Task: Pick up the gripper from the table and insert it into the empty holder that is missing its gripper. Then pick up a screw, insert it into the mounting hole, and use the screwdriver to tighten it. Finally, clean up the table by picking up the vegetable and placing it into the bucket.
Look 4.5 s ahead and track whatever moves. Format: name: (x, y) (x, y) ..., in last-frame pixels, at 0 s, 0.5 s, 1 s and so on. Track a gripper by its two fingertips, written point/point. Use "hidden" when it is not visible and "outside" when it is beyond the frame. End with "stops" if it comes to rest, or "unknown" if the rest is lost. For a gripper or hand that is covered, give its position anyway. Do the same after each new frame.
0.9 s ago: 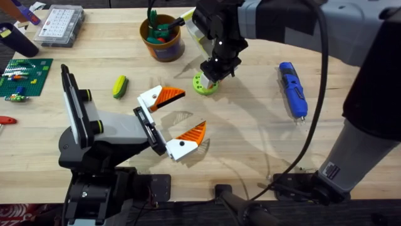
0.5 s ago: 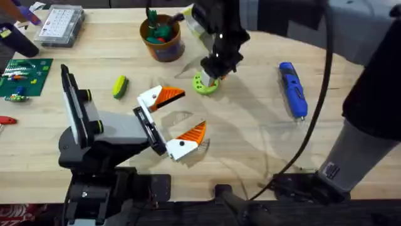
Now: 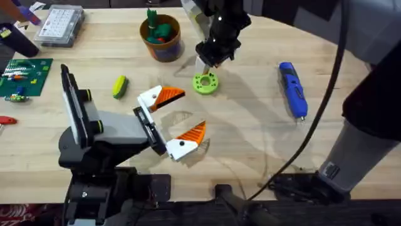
right gripper: (204, 75)/(207, 74) (203, 79)/(206, 78) (202, 81)/(206, 80) (202, 82)/(206, 80) (202, 83)/(206, 81) (202, 82)/(206, 81) (203, 80)/(206, 79) (205, 78)/(207, 77) (204, 78)/(207, 77) (208, 66)/(211, 66)

